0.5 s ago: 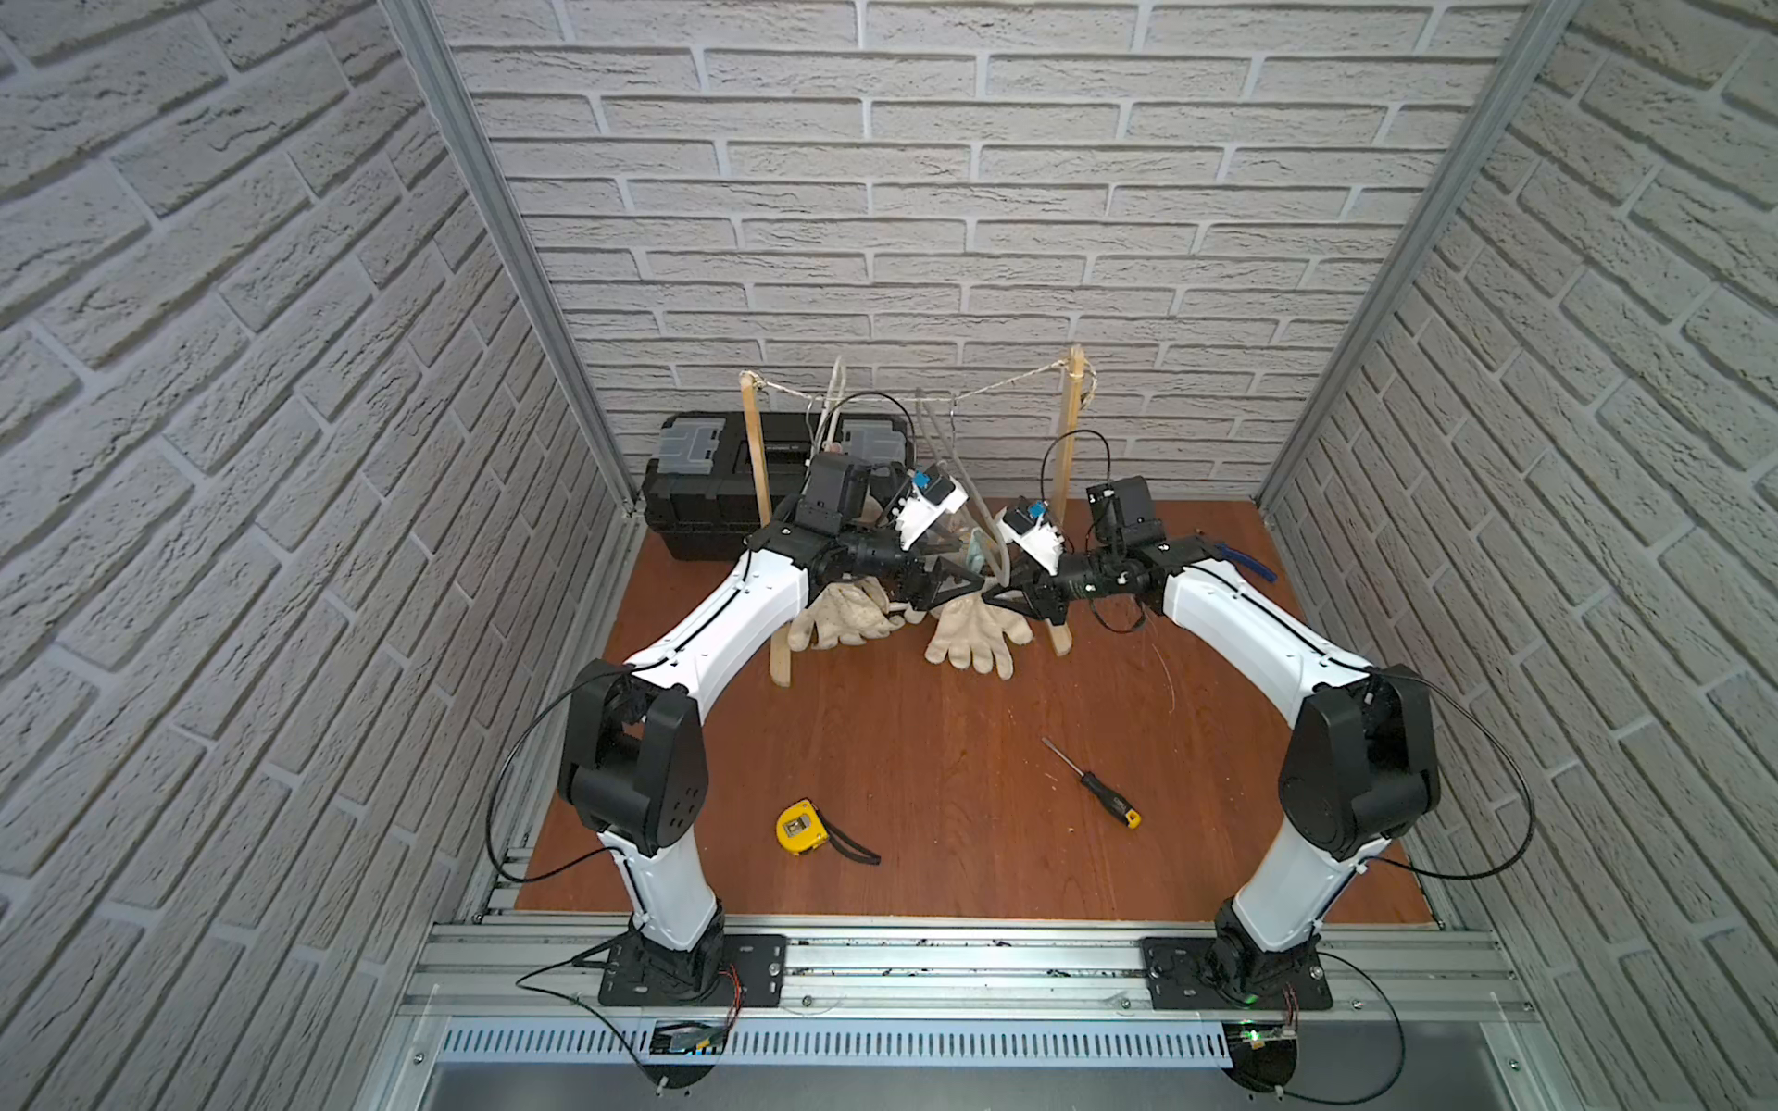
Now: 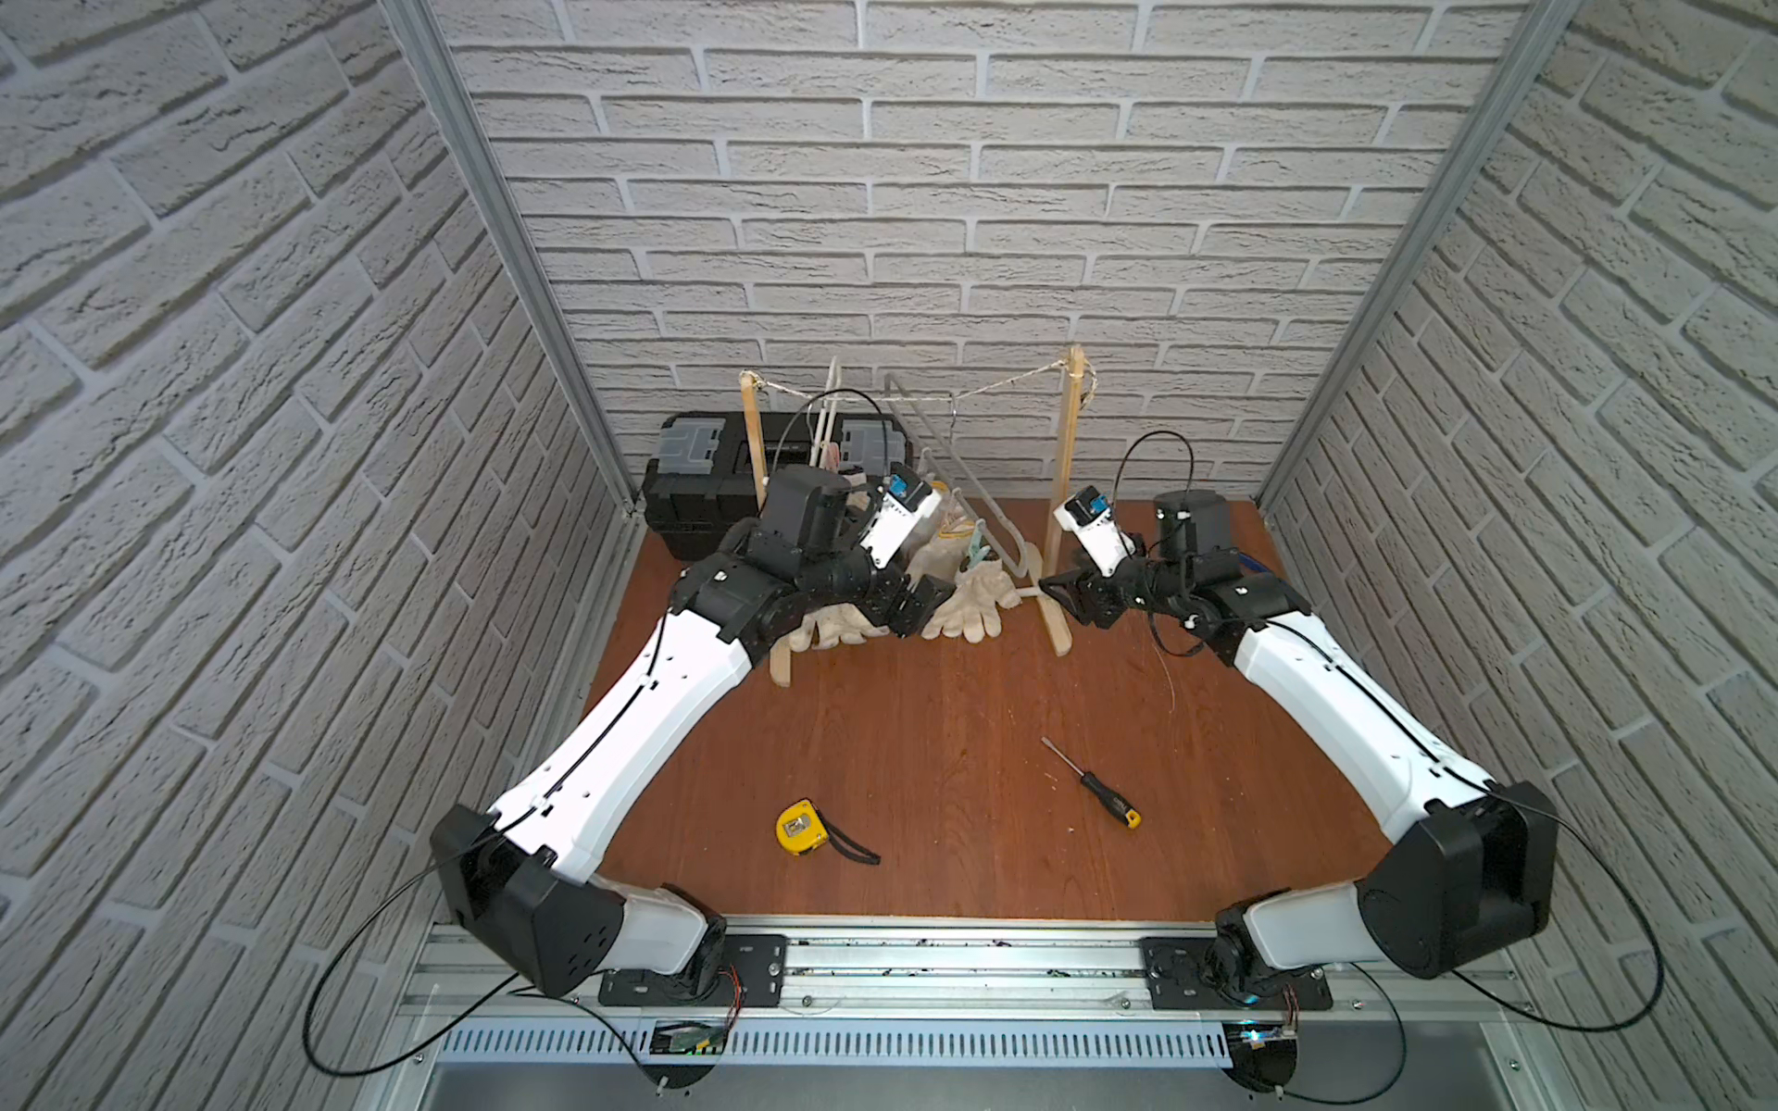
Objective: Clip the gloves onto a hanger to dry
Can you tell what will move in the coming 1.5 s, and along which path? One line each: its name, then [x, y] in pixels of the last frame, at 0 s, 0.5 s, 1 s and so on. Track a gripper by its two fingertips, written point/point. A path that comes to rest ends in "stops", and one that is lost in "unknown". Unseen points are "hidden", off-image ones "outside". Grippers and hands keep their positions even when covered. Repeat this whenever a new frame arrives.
robot's left gripper: [900, 540]/[952, 589] [646, 550]/[733, 550] [664, 696]/[734, 683] [686, 668]/[754, 670]
robot's right gripper: [1041, 584]/[1068, 559] [1110, 583]/[1170, 569] [1126, 671]/[1195, 666] [1137, 657]/[1205, 656]

